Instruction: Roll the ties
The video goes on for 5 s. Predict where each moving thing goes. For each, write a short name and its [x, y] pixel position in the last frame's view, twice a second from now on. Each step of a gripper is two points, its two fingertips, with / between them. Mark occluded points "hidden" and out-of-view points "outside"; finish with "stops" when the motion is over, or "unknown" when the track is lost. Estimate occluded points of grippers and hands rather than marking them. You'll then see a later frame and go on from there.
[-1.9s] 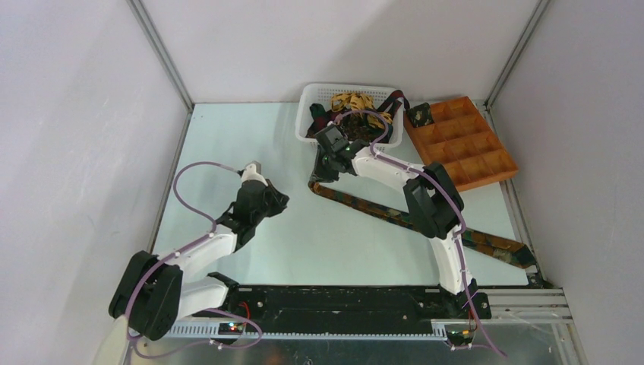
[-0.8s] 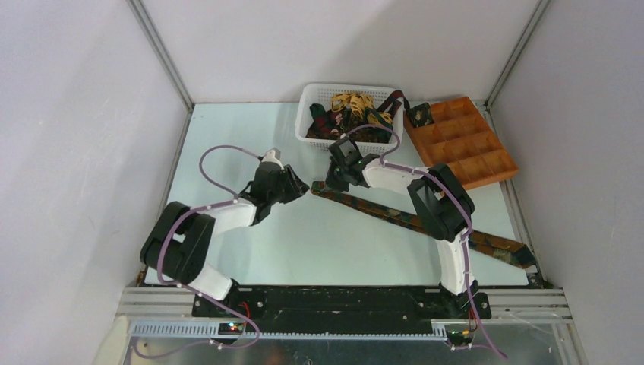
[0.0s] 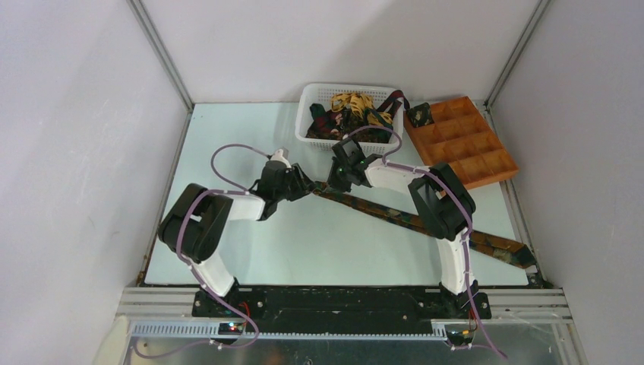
robot's left gripper: [308, 188]/[316, 185] [309, 188]/[318, 185] [313, 187]/[319, 185] [317, 188]/[318, 188] [317, 188]/[318, 188] [314, 190]/[315, 189] [309, 190]/[310, 190] [309, 188]/[309, 188] [312, 190]/[312, 190] [313, 192]/[313, 193] [320, 195]/[320, 195]
robot's right gripper: [325, 190]/[325, 190] [324, 191]/[325, 191] [324, 191]/[325, 191] [324, 192]/[325, 192] [324, 192]/[328, 193] [330, 188]/[338, 191] [345, 199]/[353, 201] [349, 201]/[357, 204] [357, 202]/[365, 205] [367, 197]/[374, 200] [371, 197]/[379, 201]

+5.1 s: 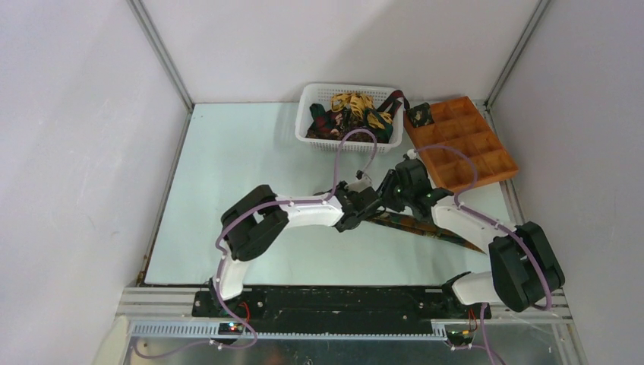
robot's left gripper: [320, 196]/[321, 196] [319, 198]/[319, 198] [318, 198]/[318, 198] [318, 198]/[318, 198] [319, 197]/[319, 198] [320, 198]/[320, 199] [325, 202]/[325, 203] [326, 205]/[326, 205] [329, 208]/[329, 209] stops
robot's right gripper: [372, 197]/[380, 201] [374, 197]/[382, 201] [379, 203]/[379, 203] [383, 212]/[383, 212] [386, 215]/[386, 215] stops

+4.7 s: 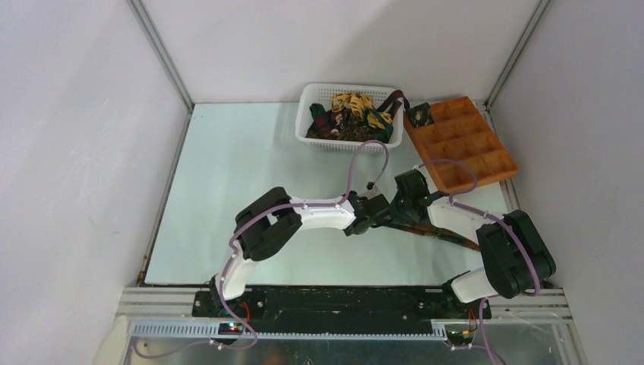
robot's left gripper: [329, 208]/[331, 211] [333, 208]/[337, 212] [334, 209]/[339, 212] [332, 202]/[339, 206] [331, 196]/[338, 200] [289, 189]/[306, 189] [293, 197]/[309, 195] [298, 198]/[313, 195] [298, 199]/[313, 197] [299, 204]/[313, 201] [302, 205]/[314, 203]
robot's right gripper: [386, 217]/[386, 217] [386, 217]/[386, 217] [386, 217]/[386, 217] [384, 210]/[384, 210] [378, 202]/[381, 204] [336, 199]/[344, 202] [326, 201]/[335, 204] [326, 209]/[335, 211] [328, 212]/[332, 213] [327, 213]/[330, 214] [324, 211]/[327, 211]

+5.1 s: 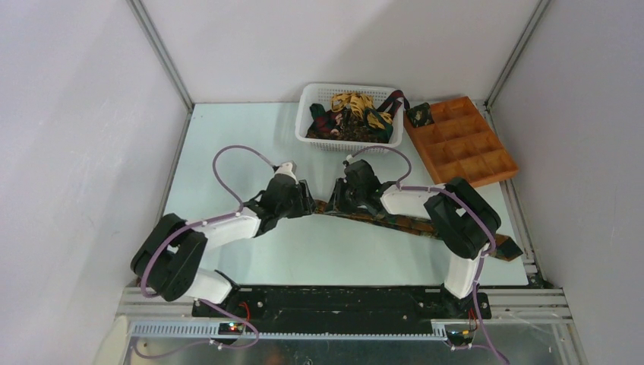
robot's left gripper: [302, 207]/[316, 205] [306, 208]/[319, 206] [313, 208]/[322, 206] [317, 207]/[320, 206] [306, 197]/[308, 197] [304, 200]/[306, 201] [307, 199]/[309, 200] [309, 199]/[311, 201] [311, 204]/[313, 206] [318, 208]/[319, 209] [320, 210]/[321, 212]
robot's right gripper: [324, 211]/[327, 212] [328, 211]/[330, 212] [329, 211]/[331, 212] [329, 210]/[333, 211] [346, 193]/[351, 194] [363, 202]/[366, 202] [372, 206]/[374, 207] [377, 205]/[378, 206] [382, 201]/[384, 201] stops

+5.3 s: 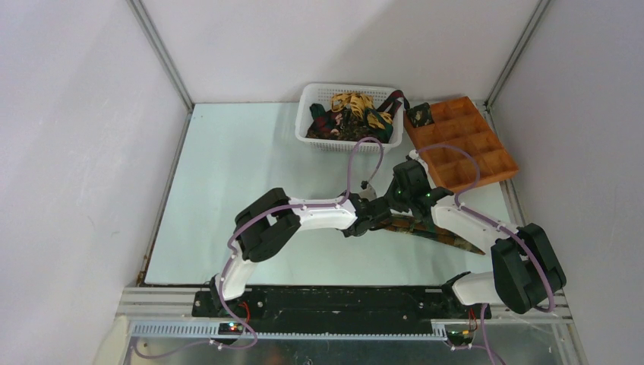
robot's left gripper: [322, 209]/[326, 213] [325, 210]/[331, 216] [323, 209]/[331, 215] [326, 202]/[336, 209] [290, 182]/[306, 183] [256, 189]/[273, 185] [248, 192]/[265, 186] stops
robot's right gripper: [382, 200]/[384, 201] [382, 200]/[384, 201] [382, 199]/[385, 200] [382, 186]/[393, 191] [360, 171]/[382, 169] [315, 202]/[323, 179] [317, 215]/[319, 191] [317, 214]/[319, 190] [321, 216]/[323, 192] [320, 216]/[323, 194] [319, 209]/[320, 200]

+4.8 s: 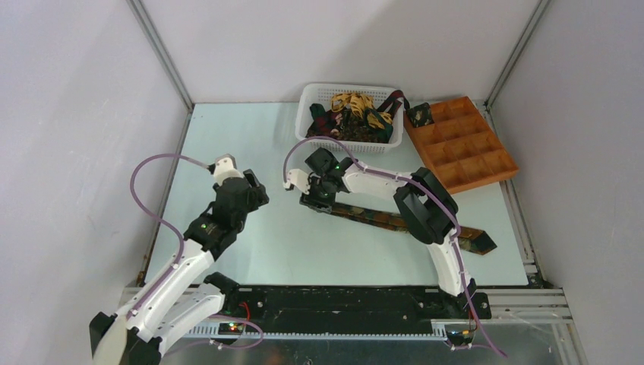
robot's left gripper: [245, 193]/[262, 186] [245, 194]/[262, 187] [248, 194]/[265, 187] [261, 194]/[277, 186] [266, 195]/[280, 187] [270, 191]/[284, 182] [268, 183]/[283, 175] [283, 151]/[296, 145] [304, 152]/[313, 150] [311, 165]/[318, 164] [314, 171]/[320, 170]
robot's right gripper: [319, 210]/[321, 198] [316, 212]/[320, 192] [312, 204]/[320, 182] [315, 181]/[328, 169] [326, 163]/[334, 161] [333, 165]/[338, 165] [333, 167]/[336, 167] [346, 185]/[347, 185] [332, 217]/[332, 217] [313, 220]/[313, 220] [317, 216]/[317, 216]

